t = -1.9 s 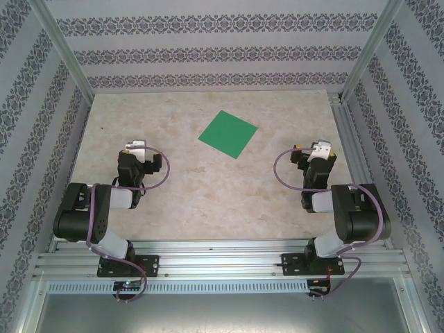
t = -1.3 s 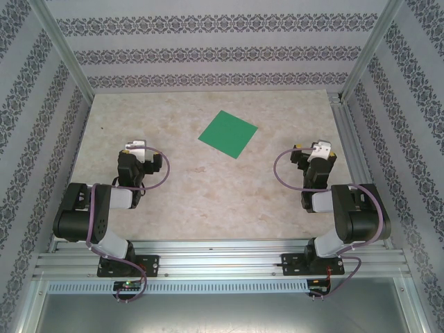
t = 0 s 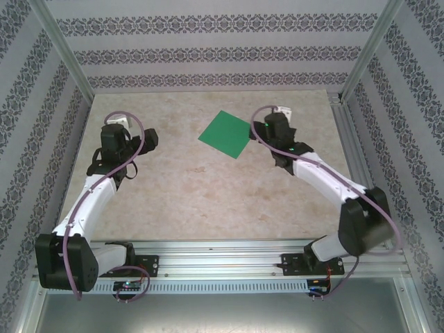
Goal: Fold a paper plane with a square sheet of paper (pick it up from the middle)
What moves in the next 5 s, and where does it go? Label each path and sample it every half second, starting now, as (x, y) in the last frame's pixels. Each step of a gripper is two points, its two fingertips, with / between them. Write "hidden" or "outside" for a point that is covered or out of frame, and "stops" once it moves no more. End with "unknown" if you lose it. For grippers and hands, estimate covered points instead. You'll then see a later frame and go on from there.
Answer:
green paper sheet: (228, 134) (228, 134) (224, 142) (221, 168) (223, 174) (223, 174) (223, 174) (215, 173) (210, 172) stops
robot's left gripper: (129, 140)/(152, 133) (137, 152)/(158, 144) (139, 154)/(160, 146) (141, 155)/(162, 147) (142, 157)/(163, 148) (143, 159)/(163, 149) (143, 159)/(163, 149) (145, 160)/(165, 150) (170, 163)/(181, 158) (194, 171)/(203, 168) (191, 168)/(200, 166)
robot's right gripper: (257, 126)/(281, 131) (214, 128)/(232, 131) (209, 138)/(225, 141) (207, 177)/(224, 173) (212, 167)/(236, 165) (213, 171)/(235, 170) (213, 172)/(233, 172) (213, 170)/(222, 171) (197, 164)/(201, 166) (211, 170)/(214, 172) (214, 171)/(219, 173)

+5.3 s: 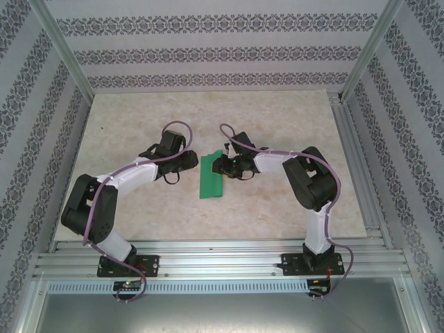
robot's left gripper: (185, 164)/(195, 161) (206, 173)/(207, 173) (207, 174)/(207, 174) (207, 174)/(209, 174) (201, 163)/(205, 162) (195, 161)/(202, 159) (196, 162)/(203, 160) (197, 164)/(204, 162) (199, 166)/(205, 164) (204, 171)/(209, 170) (211, 176)/(213, 175)
robot's right gripper: (213, 171)/(219, 174) (214, 171)/(219, 173) (217, 169)/(227, 174) (215, 175)/(225, 178) (220, 176)/(226, 178) stops

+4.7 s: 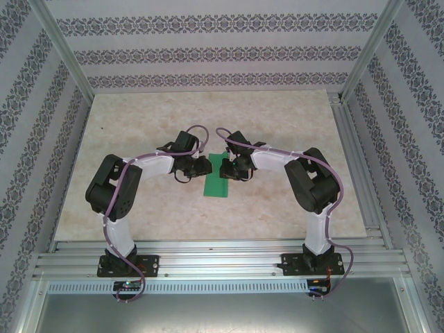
robot's right gripper: (223, 177)/(227, 178) (223, 177)/(227, 178) (221, 176)/(227, 178) (224, 166)/(230, 168) (221, 173)/(224, 175) (224, 173)/(227, 175) (222, 182)/(225, 183) (220, 190)/(222, 191) (215, 192)/(217, 192) (215, 197)/(216, 198) (220, 181)/(222, 182)

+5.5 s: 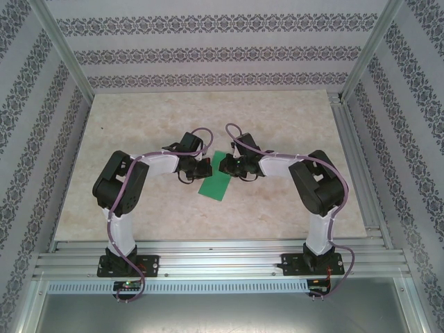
robot's left gripper: (210, 176)/(210, 176) (210, 176)/(210, 176) (210, 176)/(210, 176) (210, 176)/(210, 176) (210, 176)/(210, 176) (210, 176)/(210, 175) (209, 175)/(210, 175) (210, 173)/(212, 173) (207, 179)/(213, 178) (218, 188)/(221, 187) (217, 194)/(217, 193)
robot's right gripper: (220, 169)/(222, 170) (227, 168)/(229, 169) (230, 163)/(232, 164) (235, 157)/(236, 158) (237, 152)/(238, 153) (229, 158)/(231, 159) (232, 161)/(234, 162) (222, 171)/(223, 172) (223, 172)/(225, 173) (227, 176)/(229, 178) (226, 176)/(227, 177)

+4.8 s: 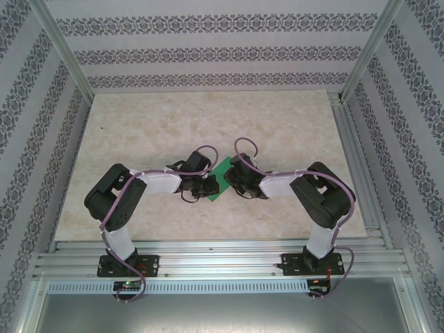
robot's left gripper: (216, 193)/(218, 193) (217, 193)/(217, 193) (217, 193)/(217, 193) (218, 197)/(219, 197) (216, 199)/(217, 199) (211, 206)/(212, 206) (213, 203)/(213, 203) (212, 197)/(214, 197) stops
robot's right gripper: (227, 176)/(228, 178) (222, 177)/(223, 178) (222, 188)/(222, 188) (222, 188)/(222, 188) (220, 189)/(220, 189) (220, 188)/(220, 188) (218, 188)/(218, 188) (218, 188)/(218, 188) (218, 188)/(218, 188) (224, 183)/(224, 183) (233, 171)/(233, 171)

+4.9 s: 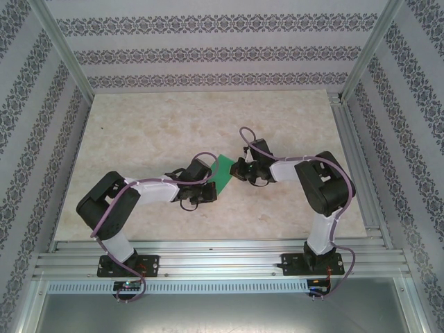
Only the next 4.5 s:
robot's left gripper: (214, 199)/(215, 199) (214, 199)/(215, 199) (203, 192)/(217, 189) (166, 186)/(184, 177) (177, 193)/(195, 184) (189, 195)/(205, 189) (194, 191)/(209, 186) (200, 191)/(210, 187) (201, 192)/(208, 189) (201, 193)/(208, 191)
robot's right gripper: (230, 173)/(230, 173) (240, 161)/(241, 161) (231, 155)/(238, 157) (213, 171)/(226, 172) (223, 163)/(236, 165) (220, 165)/(234, 167) (220, 165)/(232, 167) (214, 163)/(224, 165) (217, 159)/(226, 161) (218, 171)/(223, 172)

